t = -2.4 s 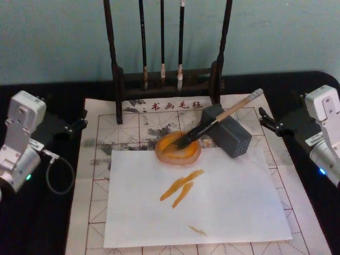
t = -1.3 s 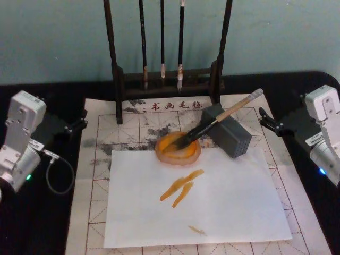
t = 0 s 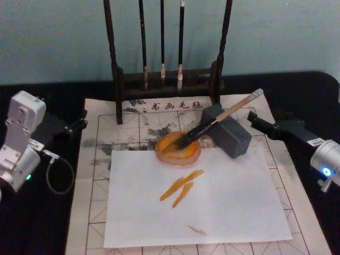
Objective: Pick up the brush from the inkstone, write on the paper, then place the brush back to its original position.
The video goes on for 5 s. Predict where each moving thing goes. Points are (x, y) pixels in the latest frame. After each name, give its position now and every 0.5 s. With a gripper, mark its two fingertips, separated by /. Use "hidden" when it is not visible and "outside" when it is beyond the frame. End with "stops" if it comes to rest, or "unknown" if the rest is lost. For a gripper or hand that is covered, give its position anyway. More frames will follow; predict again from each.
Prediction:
robot's right gripper: (251, 113)/(276, 109) (239, 106)/(258, 111) (235, 99)/(251, 109) (236, 95)/(251, 106) (235, 95)/(250, 106) (235, 95)/(250, 106) (236, 96)/(248, 105) (241, 99)/(245, 103) (241, 100)/(245, 102) (242, 100)/(245, 102) (246, 91)/(249, 95)

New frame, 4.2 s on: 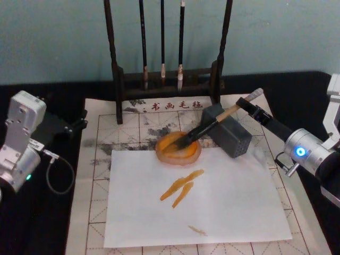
large calligraphy brush with wooden handle: (211, 123) (213, 119) (214, 116) (215, 114) (210, 117) (204, 121) (199, 128) (192, 134) (186, 141) (183, 145) (181, 147)
robot's right gripper: (241, 100)/(245, 102) (244, 96)/(247, 100) (247, 89)/(249, 93) (248, 85)/(250, 88) (246, 82)/(248, 85) (237, 87)/(238, 90) (227, 92)/(229, 95) (218, 97)/(221, 100) (211, 104)/(213, 106) (207, 106)/(209, 108) (203, 109)/(206, 110)

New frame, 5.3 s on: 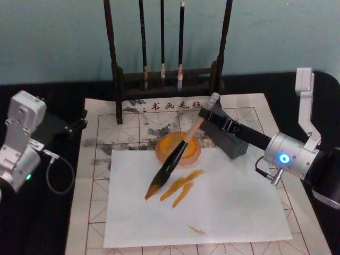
large calligraphy brush with wooden handle: (181, 148) (185, 143) (190, 139) (193, 135) (196, 131) (199, 126) (204, 118) (209, 110) (212, 110) (214, 112) (213, 115)
robot's right gripper: (203, 110)/(206, 111) (206, 107)/(209, 108) (211, 104)/(214, 105) (217, 98)/(220, 100) (222, 93)/(224, 95) (222, 92)/(225, 94) (227, 87)/(230, 90) (237, 81)/(240, 84) (241, 82)/(244, 85) (242, 84)/(245, 88) (242, 89)/(245, 92)

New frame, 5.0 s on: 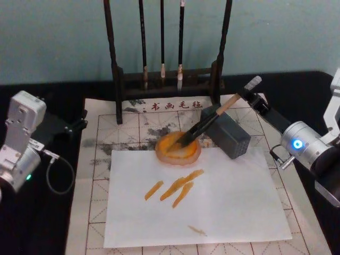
robot's right gripper: (242, 89)/(245, 92) (241, 92)/(244, 96) (241, 95)/(244, 98) (242, 97)/(245, 101) (242, 97)/(245, 101) (241, 96)/(245, 101) (237, 92)/(248, 104) (236, 90)/(250, 106) (241, 90)/(257, 102) (261, 102)/(283, 103) (258, 120)/(284, 113)

